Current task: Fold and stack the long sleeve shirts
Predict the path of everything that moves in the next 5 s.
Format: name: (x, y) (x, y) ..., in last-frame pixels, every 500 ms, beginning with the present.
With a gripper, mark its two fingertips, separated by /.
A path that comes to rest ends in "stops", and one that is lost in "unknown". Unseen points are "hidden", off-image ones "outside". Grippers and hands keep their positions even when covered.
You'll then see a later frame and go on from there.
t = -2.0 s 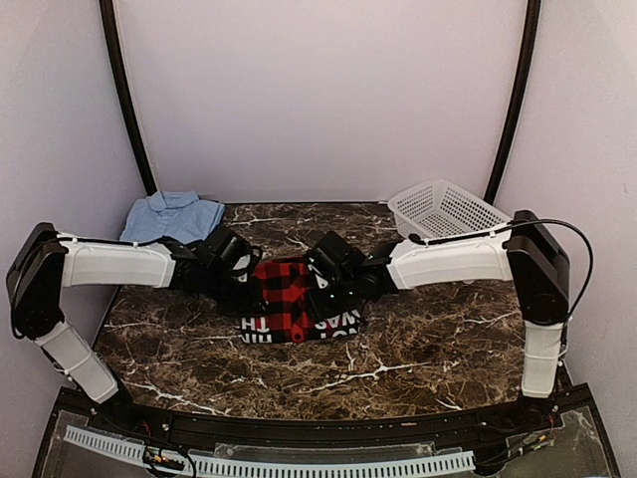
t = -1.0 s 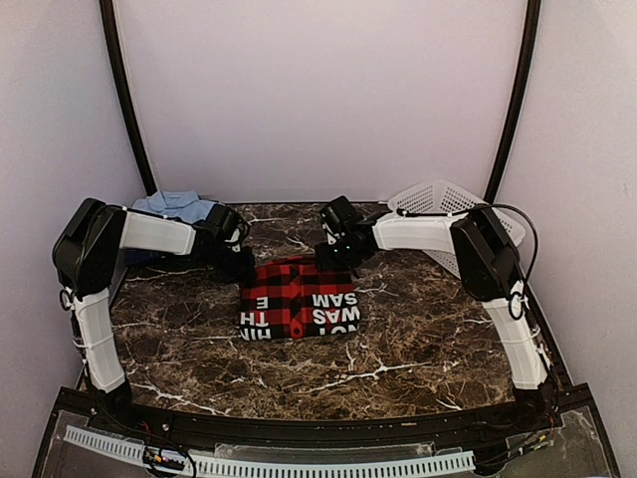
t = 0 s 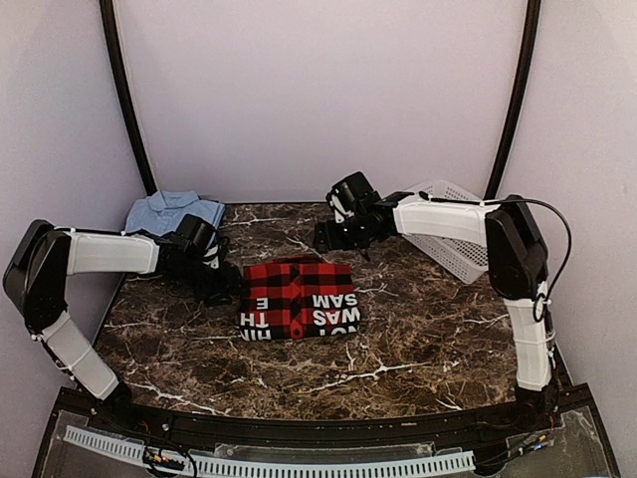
red and black plaid shirt: (299, 298) (299, 298) (299, 298) (298, 296) (293, 295) (286, 293) (275, 278) (259, 254) (262, 258) (276, 268) (305, 295)
robot's left gripper: (232, 301)/(250, 293) (238, 312)/(253, 304) (251, 311)/(252, 310) (248, 301)/(249, 300) (241, 298)/(242, 297) (237, 285)/(238, 285) (240, 257)/(242, 257) (266, 218)/(268, 217) (276, 227)/(277, 226) (287, 238)/(288, 237) (358, 309)/(378, 307)
robot's right gripper: (314, 245)/(343, 243) (323, 243)/(353, 241) (335, 267)/(364, 262) (342, 296)/(361, 292) (342, 315)/(357, 311) (330, 291)/(340, 290) (318, 295)/(323, 294) (254, 295)/(260, 296) (260, 292)/(269, 296) (303, 264)/(316, 269) (371, 248)/(397, 256)

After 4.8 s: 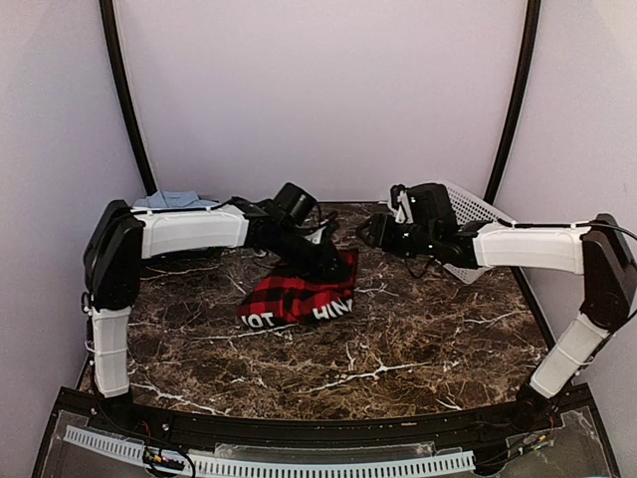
red and black plaid shirt: (301, 291) (311, 301) (310, 297) (308, 293) (307, 289) (309, 303) (310, 306) (313, 305) (315, 304) (318, 303) (345, 301)
robot's left gripper: (339, 281)/(348, 279) (309, 268)/(330, 263) (256, 286)/(276, 280) (269, 298)/(277, 295) (272, 278)/(280, 275) (245, 292)/(260, 286) (263, 288)/(271, 285) (261, 284)/(270, 281) (225, 263)/(236, 258) (201, 278)/(214, 270) (205, 275)/(218, 267)
robot's right gripper: (356, 233)/(376, 241) (366, 271)/(392, 277) (351, 301)/(376, 303) (344, 303)/(354, 303) (339, 282)/(341, 281) (358, 291)/(377, 289) (340, 282)/(353, 280) (348, 281)/(365, 279) (312, 301)/(336, 293) (313, 333)/(343, 320) (342, 331)/(373, 320)

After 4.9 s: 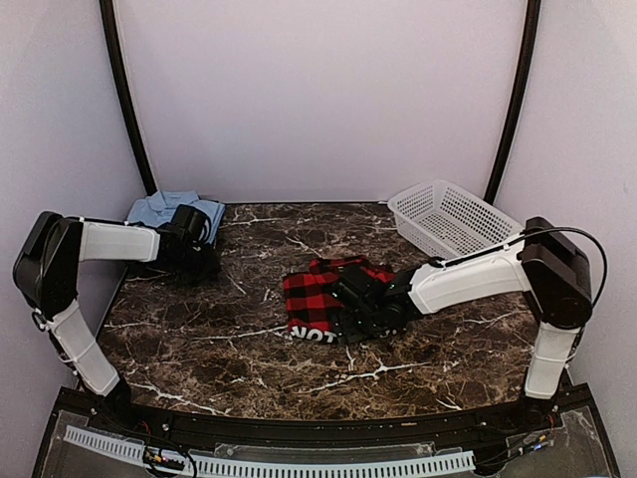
robot's left gripper: (204, 276)/(218, 268) (205, 259)/(219, 253) (199, 259)/(211, 255) (205, 256)/(218, 253) (209, 245)/(223, 244) (204, 250)/(214, 250) (213, 250)/(223, 250) (187, 289)/(202, 279) (197, 271)/(209, 257) (195, 258)/(206, 247) (197, 252)/(205, 246)
robot's right gripper: (339, 331)/(371, 320) (343, 300)/(377, 293) (345, 255)/(379, 250) (353, 243)/(387, 239) (353, 242)/(387, 238) (347, 252)/(381, 247) (347, 252)/(381, 248) (347, 260)/(381, 254) (352, 263)/(386, 257) (353, 266)/(386, 260) (349, 271)/(383, 265)

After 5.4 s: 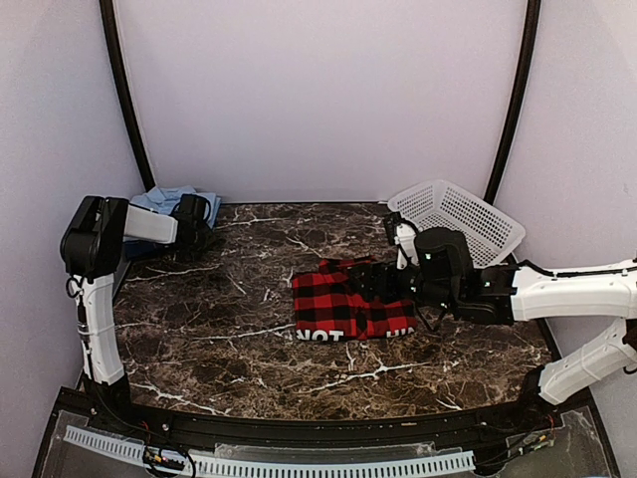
red and black plaid shirt: (353, 301) (353, 301) (353, 301) (353, 301) (353, 301) (354, 300) (356, 299) (357, 292) (349, 257) (283, 219) (225, 224)
light blue folded shirt: (169, 216) (189, 226) (218, 242) (225, 244) stops
dark blue folded shirt: (168, 237) (187, 247) (214, 262) (222, 265) stops
robot's left gripper: (201, 245)/(203, 244) (205, 263)/(207, 262) (246, 286)/(248, 284) (257, 294)/(271, 286) (280, 304)/(301, 297) (295, 314)/(316, 308) (310, 309)/(323, 305) (324, 296)/(326, 296) (323, 258)/(325, 257) (250, 206)/(251, 205) (186, 210)/(187, 210)
robot's right gripper: (349, 272)/(382, 265) (351, 275)/(384, 269) (362, 287)/(395, 279) (374, 284)/(407, 281) (388, 287)/(418, 290) (389, 295)/(419, 299) (386, 292)/(404, 295) (394, 291)/(396, 291) (383, 246)/(385, 247) (317, 194)/(318, 195) (248, 214)/(250, 215)

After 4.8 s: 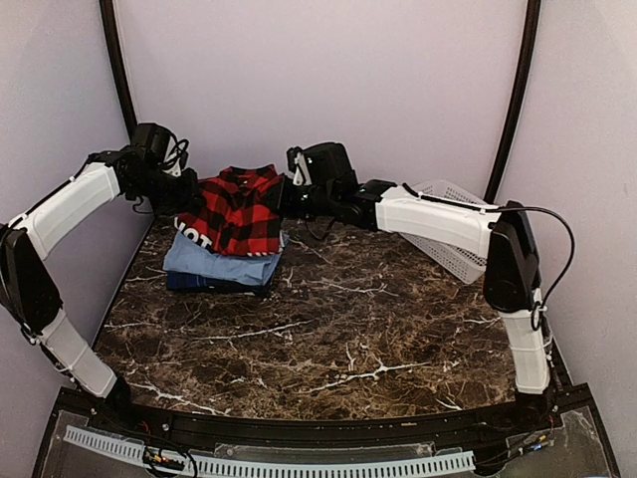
red and black plaid shirt: (233, 212) (215, 240) (219, 243) (219, 243) (219, 243) (217, 244) (203, 244) (182, 245) (161, 246) stops
light blue folded shirt: (225, 247) (225, 249) (225, 250) (225, 250) (225, 250) (222, 250) (208, 250) (188, 251) (168, 251) stops
dark blue folded shirt: (223, 266) (223, 266) (223, 266) (223, 266) (223, 266) (221, 266) (208, 265) (187, 264) (166, 263) stops
robot's left gripper: (205, 203)/(206, 202) (183, 236)/(184, 235) (158, 243)/(177, 235) (211, 230)/(224, 224) (282, 259)/(297, 255) (295, 268)/(312, 266) (265, 266)/(282, 264) (216, 264)/(232, 262) (224, 254)/(243, 251) (238, 207)/(270, 201) (211, 210)/(243, 204)
robot's right gripper: (262, 202)/(264, 202) (247, 229)/(253, 232) (274, 234)/(291, 239) (288, 221)/(307, 224) (340, 232)/(367, 237) (355, 230)/(389, 236) (366, 238)/(402, 243) (371, 241)/(407, 246) (385, 231)/(422, 236) (414, 210)/(452, 214) (428, 207)/(467, 211)

